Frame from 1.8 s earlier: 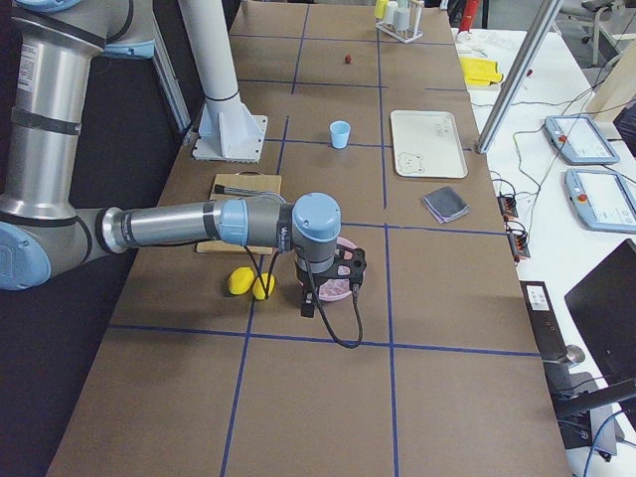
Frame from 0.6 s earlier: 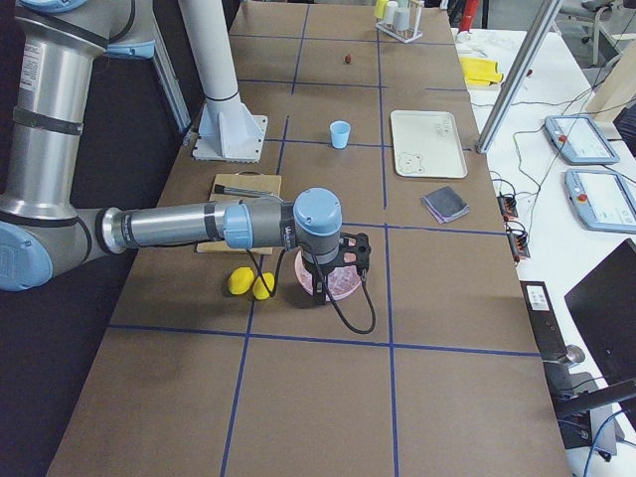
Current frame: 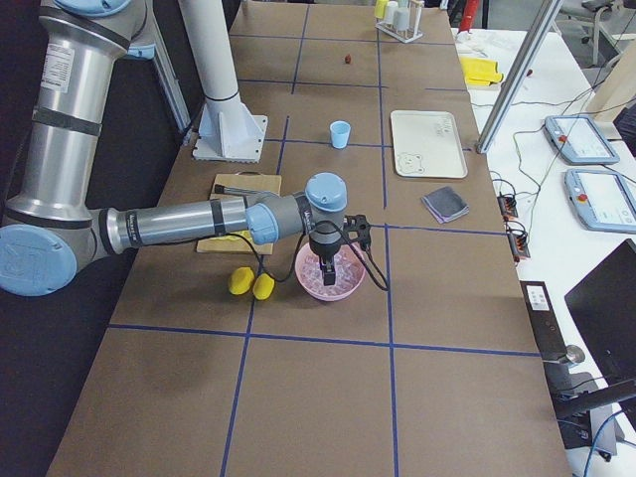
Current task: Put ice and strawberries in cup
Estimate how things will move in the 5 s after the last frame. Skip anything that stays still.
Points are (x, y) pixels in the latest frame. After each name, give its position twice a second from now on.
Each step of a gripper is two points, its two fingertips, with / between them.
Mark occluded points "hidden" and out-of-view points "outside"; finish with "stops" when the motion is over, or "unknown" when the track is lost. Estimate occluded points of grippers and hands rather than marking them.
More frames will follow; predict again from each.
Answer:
clear ice cube: hidden (325, 282) (325, 282) (325, 282) (325, 282) (325, 282) (325, 282) (327, 278) (328, 274) (330, 248) (331, 213)
robot's right gripper: (322, 252)/(327, 281) (313, 253)/(318, 280) (314, 253)/(320, 279) (320, 257)/(326, 282) (318, 260)/(324, 284) (317, 261)/(323, 283) (317, 266)/(321, 283) (321, 266)/(324, 278) (322, 269)/(323, 276) (323, 254)/(324, 260) (331, 203)/(331, 210)

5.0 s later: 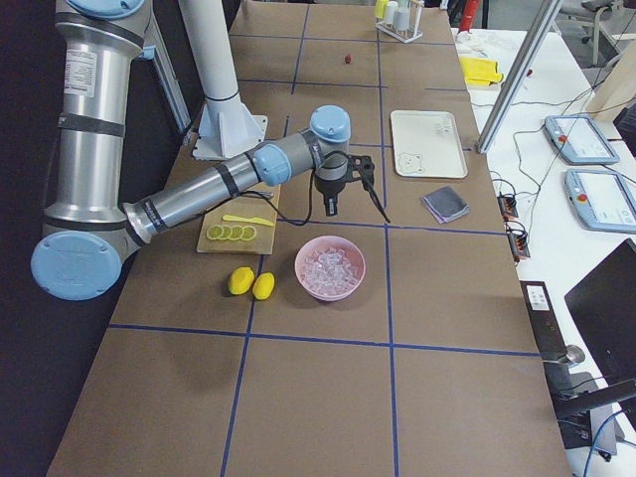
clear ice cube: (331, 214) (336, 175) (342, 136) (342, 121) (338, 126) hidden hidden hidden hidden hidden hidden
robot's right gripper: (330, 205)/(331, 211) (344, 129)/(343, 134) (349, 109)/(348, 114) (344, 116)/(343, 120) (342, 117)/(340, 126) (352, 118)/(348, 133) (366, 156)/(362, 174) (346, 207)/(343, 226) (339, 232)/(332, 253) (340, 240)/(330, 260) (338, 246)/(328, 265)

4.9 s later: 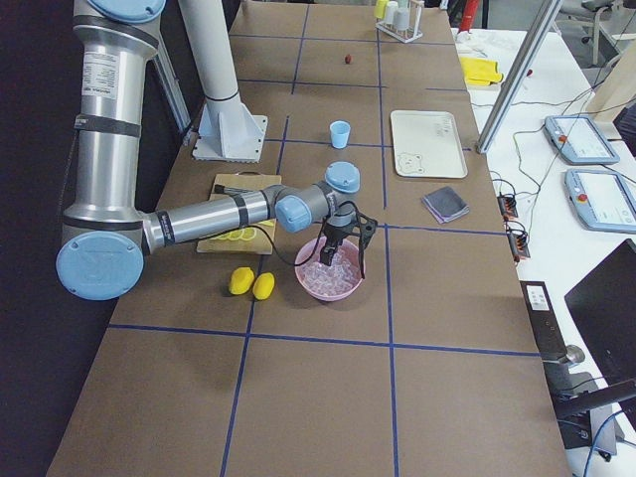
clear ice cube: (323, 264) (323, 264) (323, 264) (324, 263) (324, 262) (325, 260) (328, 217) (331, 174) (334, 138) (333, 127) (332, 120)
robot's right gripper: (338, 244)/(328, 264) (337, 248)/(327, 266) (335, 249)/(326, 266) (334, 251)/(326, 266) (331, 255)/(327, 263) (332, 255)/(328, 262) (335, 240)/(332, 248) (347, 192)/(344, 199) (339, 129)/(336, 135) (338, 114)/(335, 119) (340, 118)/(336, 123)

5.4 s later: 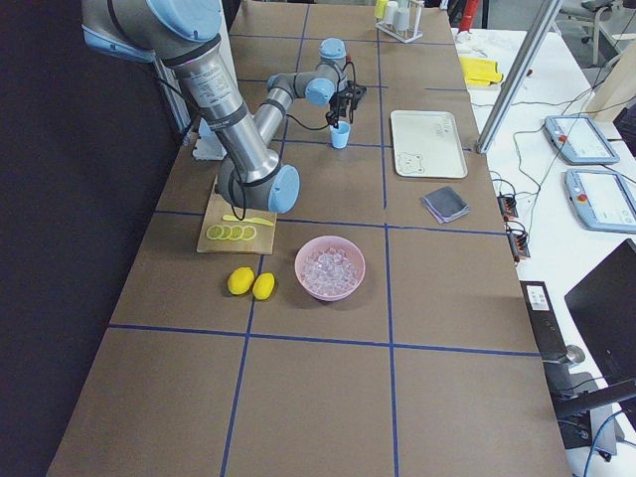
robot's right gripper: (343, 117)/(336, 127) (347, 112)/(337, 127) (351, 136)/(340, 155) (342, 186)/(340, 207) (339, 223)/(344, 246) (344, 241)/(351, 264) (343, 252)/(349, 275) (339, 257)/(344, 280) (338, 258)/(341, 279) (337, 264)/(339, 277) (336, 267)/(337, 273)

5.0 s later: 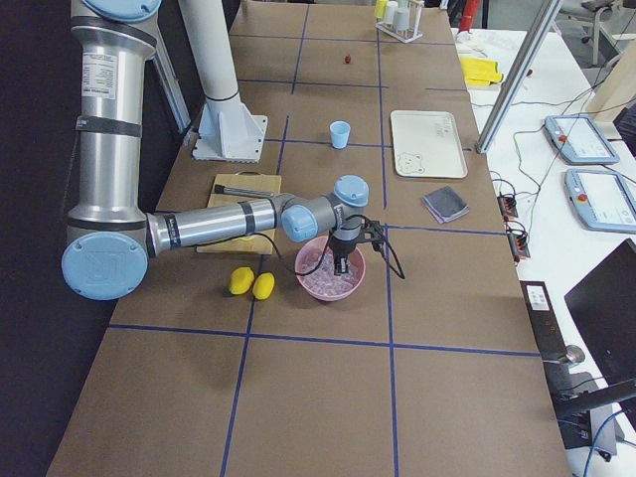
clear ice cube: (342, 272) (340, 233) (339, 166) (339, 132) (338, 128) (338, 126) hidden hidden hidden hidden hidden
robot's left gripper: outside outside outside outside outside outside outside outside outside/(341, 3) (341, 20)/(338, 27) (348, 34)/(346, 42)
robot's right gripper: (336, 267)/(337, 273) (339, 236)/(340, 242) (346, 156)/(345, 162) (340, 117)/(339, 122) (340, 121)/(339, 126) (341, 123)/(340, 128) (341, 122)/(340, 129) (343, 110)/(339, 126) (347, 110)/(340, 129) (350, 156)/(344, 181) (336, 215)/(337, 243)

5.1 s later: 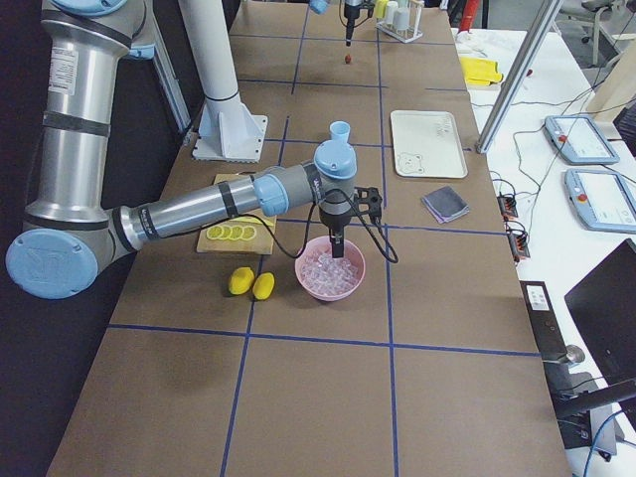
red strawberry: (348, 60) (348, 60) (348, 60) (348, 59) (348, 59) (348, 58) (349, 61) (350, 81) (347, 94) (345, 106) (343, 118)
robot's left gripper: (349, 38)/(347, 46) (348, 49)/(346, 59) (348, 51)/(346, 61) (349, 53)/(347, 63) (348, 56)/(347, 62) (347, 58)/(347, 62) (350, 58)/(350, 61) (344, 85)/(346, 86) (337, 111)/(339, 113) (340, 120)/(341, 122) (338, 118)/(341, 122)

